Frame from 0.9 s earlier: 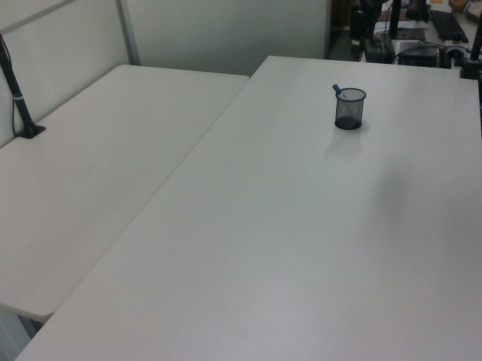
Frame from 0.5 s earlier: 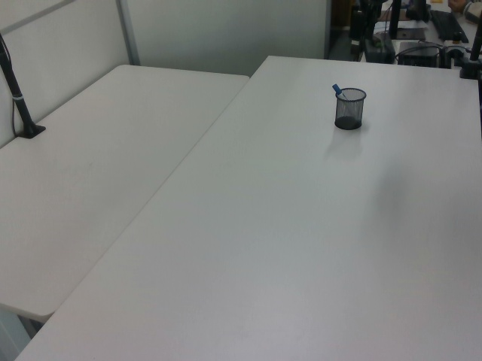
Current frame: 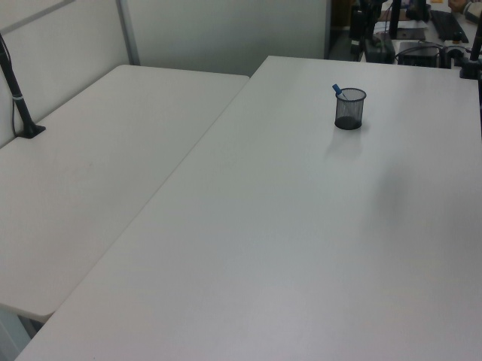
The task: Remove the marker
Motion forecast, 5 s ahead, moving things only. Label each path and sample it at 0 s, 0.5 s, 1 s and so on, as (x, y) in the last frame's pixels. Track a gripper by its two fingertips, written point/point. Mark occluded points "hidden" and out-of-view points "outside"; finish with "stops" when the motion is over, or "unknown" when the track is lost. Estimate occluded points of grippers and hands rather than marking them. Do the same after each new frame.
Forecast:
blue and white marker: (346, 105) (346, 105) (346, 105) (346, 105) (346, 105) (348, 101) (356, 67) (372, 70) (353, 126) (336, 159) (329, 169)
gripper: (367, 39)/(355, 53) (370, 34)/(361, 49) (365, 33)/(358, 48) (343, 68)/(336, 84) (340, 83)/(334, 93) (336, 85)/(335, 88) (345, 49)/(343, 52) (357, 52)/(355, 54) (337, 109)/(336, 111) (317, 149)/(316, 152) (309, 164)/(307, 167)

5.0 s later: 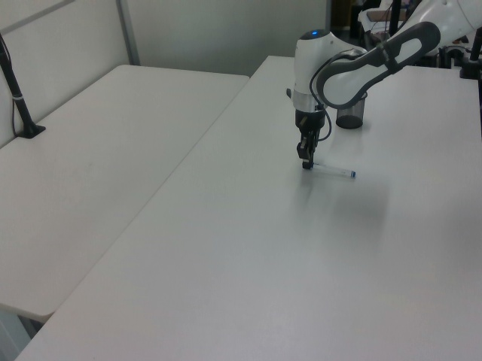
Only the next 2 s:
gripper: (309, 164)/(307, 167) (308, 152)/(300, 164) (325, 92)/(313, 106) (367, 36)/(353, 48) (377, 27)/(361, 36)

